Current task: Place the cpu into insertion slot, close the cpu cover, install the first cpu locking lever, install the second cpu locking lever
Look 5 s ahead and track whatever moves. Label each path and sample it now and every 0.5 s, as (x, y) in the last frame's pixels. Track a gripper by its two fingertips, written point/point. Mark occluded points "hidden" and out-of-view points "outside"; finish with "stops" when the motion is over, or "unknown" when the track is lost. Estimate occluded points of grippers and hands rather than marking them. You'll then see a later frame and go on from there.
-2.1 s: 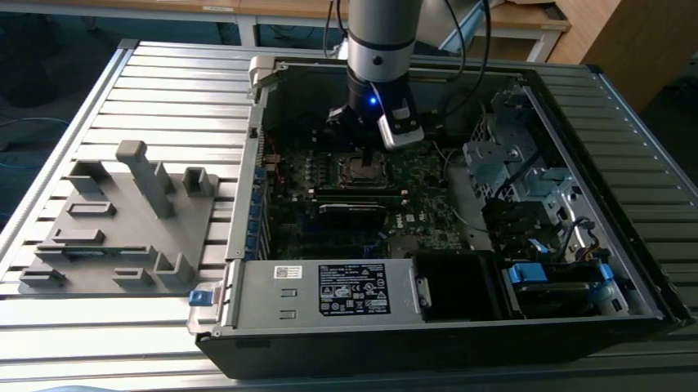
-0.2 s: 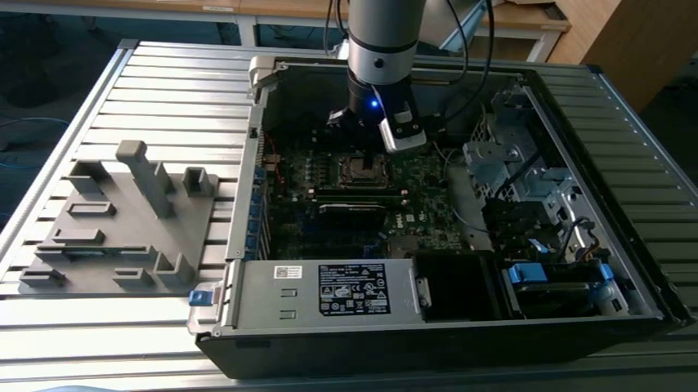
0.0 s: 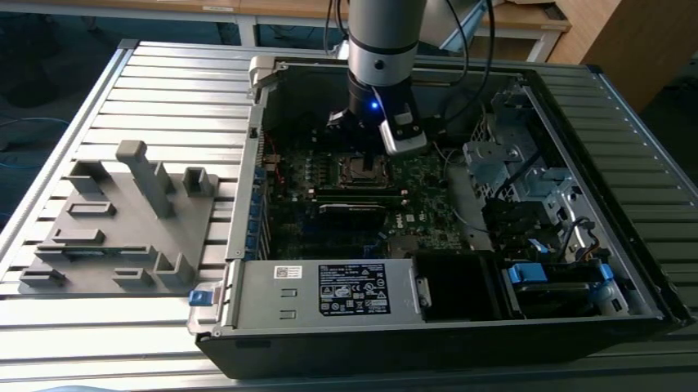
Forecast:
gripper: (371, 168)/(371, 168) (372, 170)/(371, 170) (372, 172)/(372, 172) (371, 173)/(371, 173) (371, 173)/(371, 173) (371, 173)/(370, 173) (368, 174)/(368, 174) (365, 174)/(365, 174) (363, 175)/(363, 175) stops

